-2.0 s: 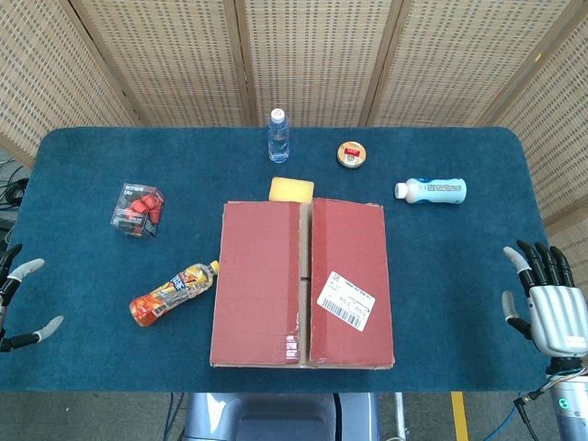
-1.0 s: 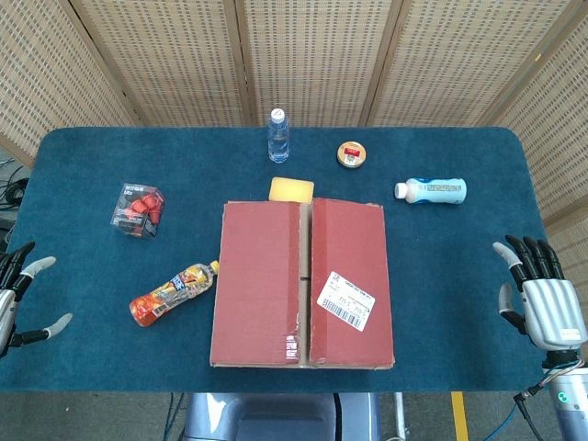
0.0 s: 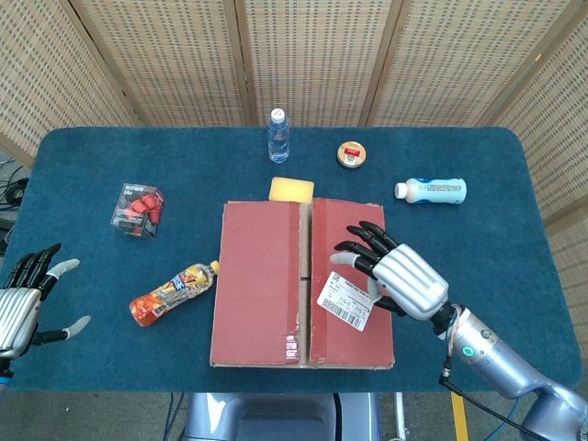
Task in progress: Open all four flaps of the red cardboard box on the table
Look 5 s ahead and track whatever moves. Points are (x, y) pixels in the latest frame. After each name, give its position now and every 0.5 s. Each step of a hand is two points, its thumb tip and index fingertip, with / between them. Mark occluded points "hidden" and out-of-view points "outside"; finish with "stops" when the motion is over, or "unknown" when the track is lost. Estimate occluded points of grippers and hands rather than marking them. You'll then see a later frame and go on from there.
left robot hand: (89, 318)/(78, 262) (92, 315)/(82, 260) (93, 314)/(83, 259) (94, 314)/(84, 259) (93, 316)/(83, 261) (93, 314)/(84, 258) (95, 313)/(86, 257) (96, 313)/(88, 257) stops
right robot hand: (371, 278)/(332, 259) (327, 283)/(292, 275) (325, 280)/(297, 275) (328, 278)/(303, 277) (332, 277)/(310, 277) (337, 277)/(315, 276) (344, 272)/(321, 271) (354, 267)/(331, 265) (375, 254)/(353, 251) (409, 238)/(386, 234) (458, 229)/(435, 224)

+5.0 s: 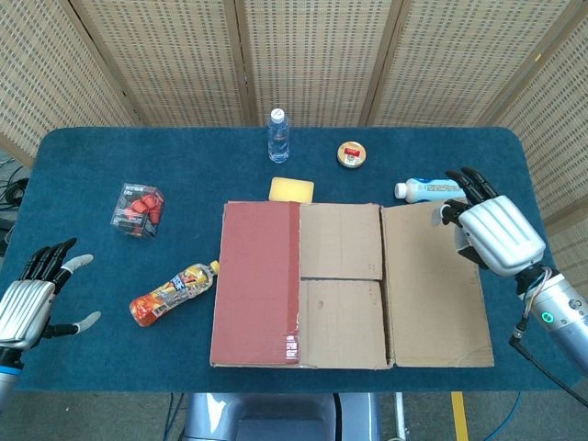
left robot hand: (99, 313)/(92, 257) (111, 311)/(111, 251) (149, 307)/(164, 244) (213, 313)/(237, 260) (255, 288)/(284, 278) (279, 286)/(305, 280) (294, 289)/(316, 287) (295, 286)/(308, 291) (289, 282)/(299, 285) (272, 274)/(282, 274) (230, 267)/(246, 268)
right robot hand: (458, 229)/(435, 224) (472, 234)/(441, 195) (476, 252)/(453, 208) (482, 267)/(463, 222) (486, 269)/(468, 225) (488, 270)/(471, 226) (493, 270)/(476, 226) (494, 270)/(477, 225) (493, 269)/(476, 224) (489, 267)/(472, 222) (485, 266)/(466, 221)

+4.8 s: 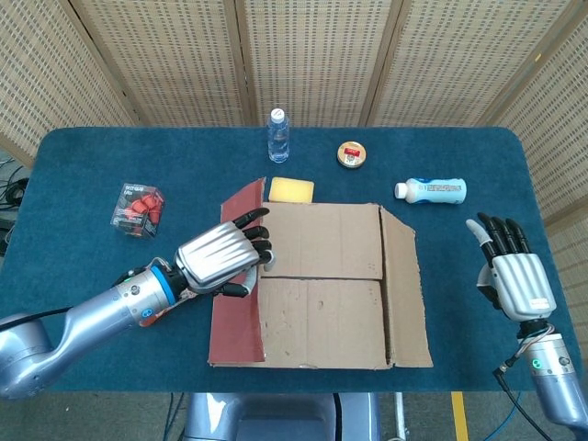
left robot hand: (254, 267)/(266, 269) (196, 266)/(215, 266) (141, 264)/(164, 265) (185, 282)/(199, 235) (214, 277)/(233, 224) (236, 278)/(260, 224) (246, 279)/(269, 226) (248, 278)/(270, 230) (245, 279)/(267, 227) (246, 273)/(266, 219) (240, 261)/(257, 202)
right robot hand: (486, 266)/(468, 221) (483, 266)/(464, 221) (475, 267)/(456, 223) (476, 271)/(458, 228) (479, 272)/(461, 229) (482, 271)/(465, 229) (488, 271)/(472, 229) (492, 272)/(476, 228) stops

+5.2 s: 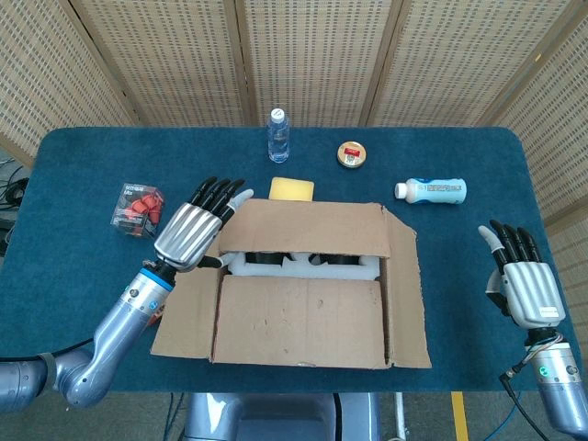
left robot hand: (235, 254)/(252, 192) (241, 206)/(252, 141) (241, 180)/(249, 118) (236, 173)/(240, 113) (235, 195)/(236, 142) (238, 244)/(234, 211) (245, 276)/(241, 247) (251, 297)/(246, 265) (258, 312)/(254, 277) (257, 313)/(256, 277) (252, 326)/(262, 289)
right robot hand: (495, 271)/(480, 228) (498, 272)/(483, 228) (503, 273)/(487, 229) (505, 273)/(490, 229) (504, 274)/(489, 230) (502, 277)/(487, 233) (505, 278)/(491, 234) (508, 278)/(494, 234) (512, 279)/(498, 235) (511, 278)/(497, 233) (507, 277)/(492, 233)

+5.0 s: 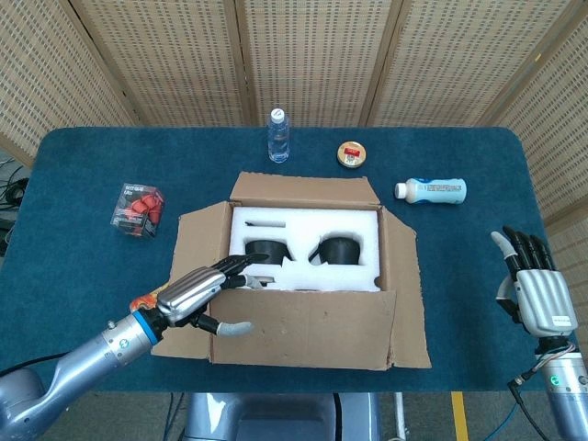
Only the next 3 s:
left robot hand: (252, 326)/(262, 289) (226, 363)/(261, 347) (185, 417)/(235, 408) (181, 387)/(229, 370) (171, 322)/(190, 286) (106, 296)/(106, 254) (66, 297)/(55, 255)

